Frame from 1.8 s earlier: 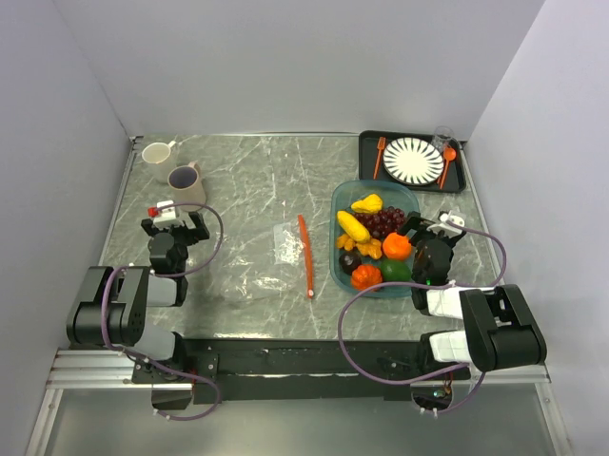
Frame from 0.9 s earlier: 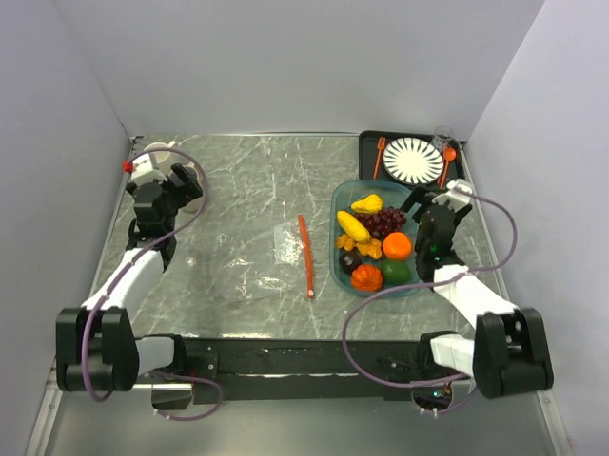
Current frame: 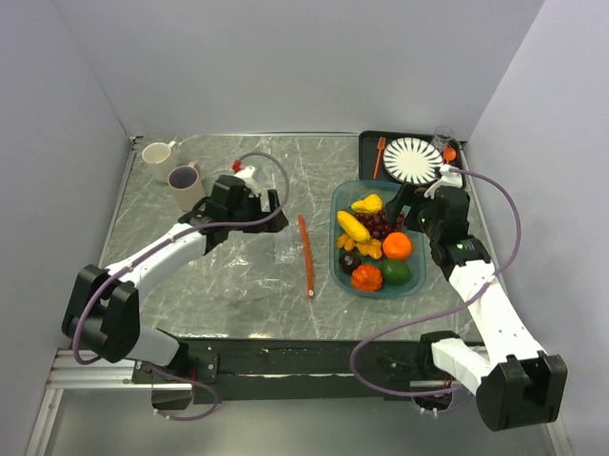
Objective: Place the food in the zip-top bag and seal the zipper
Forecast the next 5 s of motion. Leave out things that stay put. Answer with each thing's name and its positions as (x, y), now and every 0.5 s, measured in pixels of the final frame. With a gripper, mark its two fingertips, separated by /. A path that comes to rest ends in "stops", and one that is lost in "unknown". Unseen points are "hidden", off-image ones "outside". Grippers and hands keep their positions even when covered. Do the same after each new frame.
clear zip-top bag with orange zipper: (264, 263) (264, 263) (264, 263) (261, 263) (259, 254) (256, 245) (255, 244) (257, 245) stops
robot's left gripper: (259, 222)/(286, 222) (294, 235)/(321, 238) (294, 252)/(316, 254) (303, 253)/(303, 253) (298, 240)/(298, 240) (285, 226)/(285, 226) (283, 226)/(283, 226) (251, 221)/(251, 221) (257, 221)/(274, 219) (268, 241)/(286, 242) (262, 234)/(283, 235)
robot's right gripper: (388, 204)/(417, 212) (388, 206)/(417, 214) (388, 207)/(418, 215) (382, 209)/(409, 217) (352, 216)/(375, 222) (307, 223)/(318, 226) (286, 227)/(296, 230) (287, 230)/(287, 230) (277, 230)/(277, 230) (279, 223)/(279, 223) (280, 225)/(280, 225)

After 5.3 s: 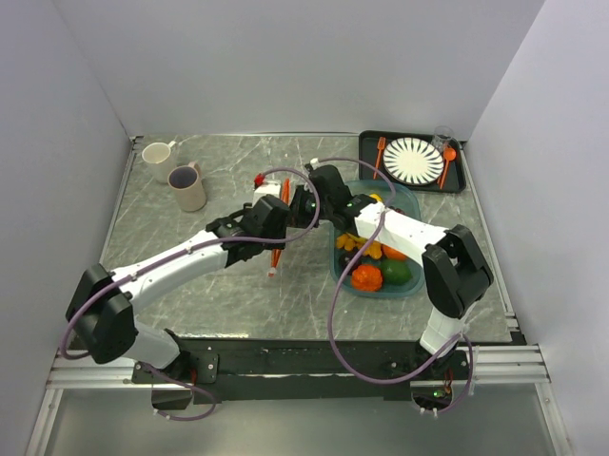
bunch of purple grapes: (381, 222) (381, 222) hidden (381, 222) (379, 223) (378, 223) (377, 221) (354, 215) (321, 212) (302, 218) (293, 223)
robot's left gripper: (261, 234)/(279, 236) (258, 228)/(258, 228) (243, 222)/(243, 222) (250, 225)/(250, 225) (256, 225)/(256, 225) (258, 224)/(258, 224) (259, 226)/(259, 226) (260, 227)/(260, 227) (266, 227)/(266, 227) (275, 222)/(275, 222) (279, 221)/(279, 221)
robot's right gripper: (280, 223)/(280, 223) (288, 228)/(288, 228) (292, 236)/(297, 236) (336, 204)/(360, 213) (377, 212)/(395, 228) (385, 216)/(393, 224) (389, 217)/(390, 218) (367, 203)/(370, 204) (327, 197)/(330, 198) (301, 209)/(304, 210) (290, 212)/(293, 213)

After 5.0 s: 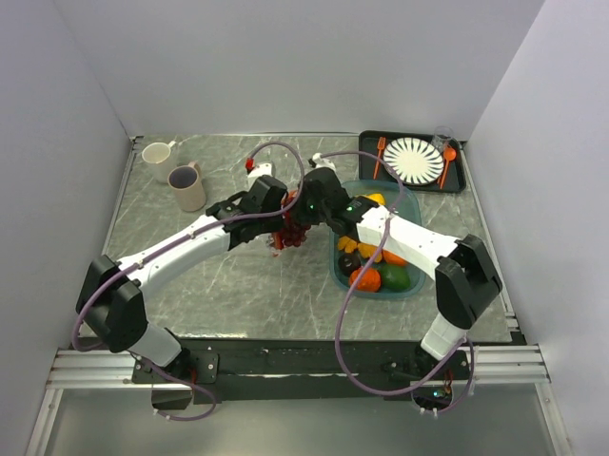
bunch of purple grapes: (293, 223) (294, 225) (291, 230) (293, 232) (298, 233) (303, 218) (301, 215) (287, 224) (286, 239) (281, 238) (268, 237)
robot's left gripper: (279, 220)/(279, 220) (283, 230)/(283, 230) (281, 233)/(281, 233) (277, 223)/(277, 223) (280, 224)/(280, 224) (286, 223)/(286, 223) (289, 220)/(289, 220) (283, 215)/(283, 215) (275, 213)/(275, 213) (271, 209)/(271, 209) (269, 210)/(269, 210)
robot's right gripper: (291, 214)/(294, 214) (288, 207)/(290, 207) (281, 213)/(284, 214) (291, 227)/(293, 227) (293, 222)/(295, 222) (308, 203)/(311, 204) (303, 197)/(306, 198) (290, 208)/(292, 209) (283, 222)/(286, 222) (268, 224)/(284, 221) (286, 202)/(306, 203)

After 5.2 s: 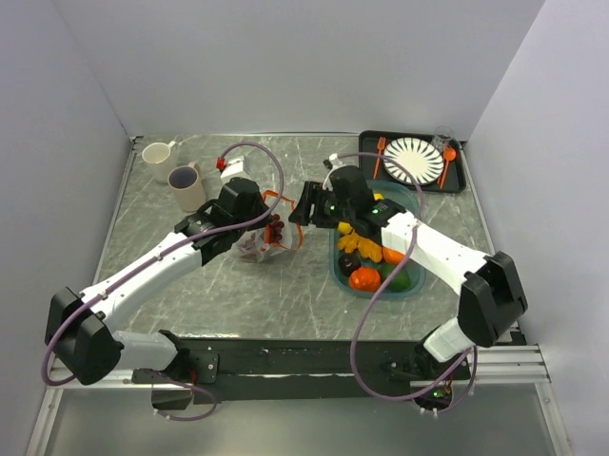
clear zip-top bag with orange zipper: (265, 231) (265, 231) (269, 215) (257, 211) (260, 221) stops
bunch of purple grapes: (262, 237) (262, 237) (274, 222) (248, 229) (239, 242) stops
robot's left gripper: (269, 210)/(269, 210) (268, 211)/(268, 211) (247, 219)/(247, 219) (230, 199)/(230, 199) (254, 211)/(254, 211) (258, 213)/(258, 213) stops
robot's right gripper: (290, 218)/(308, 220) (293, 238)/(298, 239) (277, 196)/(277, 196) (268, 184)/(268, 184) (296, 217)/(311, 219) (345, 205)/(374, 214) (368, 212)/(394, 225) (370, 199)/(389, 211) (371, 202)/(381, 209) (374, 206)/(379, 209) (378, 201)/(383, 204)

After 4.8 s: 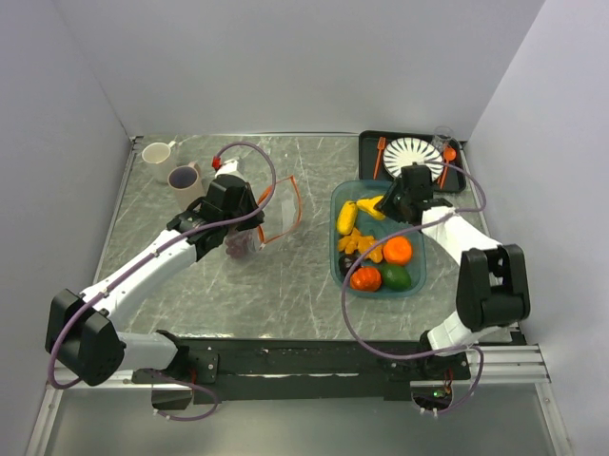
bunch of purple grapes: (239, 242) (241, 240) (245, 240) (246, 239) (246, 239) (245, 239) (245, 239) (248, 239) (251, 238) (255, 238) hidden
yellow pear: (373, 207) (363, 191) (323, 188) (296, 194) (284, 207) (271, 229) (270, 229) (272, 229) (274, 230) stops
robot's left gripper: (262, 214)/(262, 214) (264, 212)/(264, 212) (266, 210)/(266, 210) (266, 211)/(266, 211) (266, 211)/(266, 211) (266, 212)/(266, 212) (265, 212)/(266, 212) (241, 206)/(263, 201) (256, 220)/(269, 218) (263, 216)/(275, 215) (263, 222)/(275, 222)
robot's right gripper: (378, 207)/(383, 210) (368, 194)/(374, 197) (329, 187)/(336, 187) (301, 196)/(309, 194) (289, 206)/(308, 197) (303, 197)/(326, 195) (294, 215)/(294, 215) (290, 209)/(290, 209) (291, 205)/(291, 205) stops

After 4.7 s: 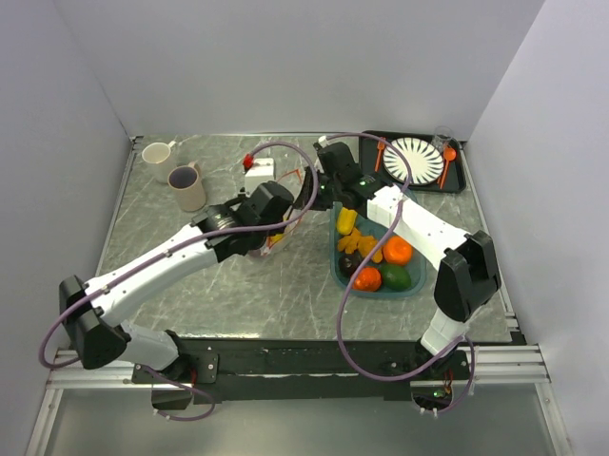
clear zip-top bag with orange zipper: (269, 219) (270, 219) (255, 206) (227, 199) (218, 228) (235, 239) (242, 238) (246, 236) stops
bunch of purple grapes: (256, 237) hidden hidden (225, 226) (198, 251) (216, 258) (224, 258) (229, 257) stops
yellow pear: (277, 231) (277, 230) (262, 218) (231, 211) (218, 239) (239, 248) (245, 244) (250, 243) stops
round orange: (397, 251) (397, 251) (397, 251) (397, 251) hidden (397, 251) (397, 251) (397, 251) (396, 250) (391, 241) (375, 225)
robot's left gripper: (264, 217)/(276, 217) (263, 222)/(270, 221) (253, 213)/(253, 213) (198, 183)/(198, 183) (220, 214)/(220, 214) (246, 219)/(246, 219) (258, 216)/(258, 216) (262, 216)/(262, 216) stops
robot's right gripper: (295, 205)/(295, 205) (295, 203)/(295, 203) (291, 201)/(291, 201) (224, 174)/(224, 174) (263, 227)/(267, 227) (298, 191)/(320, 194) (349, 207)/(379, 214) (385, 236)/(415, 249) (385, 247)/(411, 257) (381, 239)/(406, 249) (367, 223)/(391, 233)

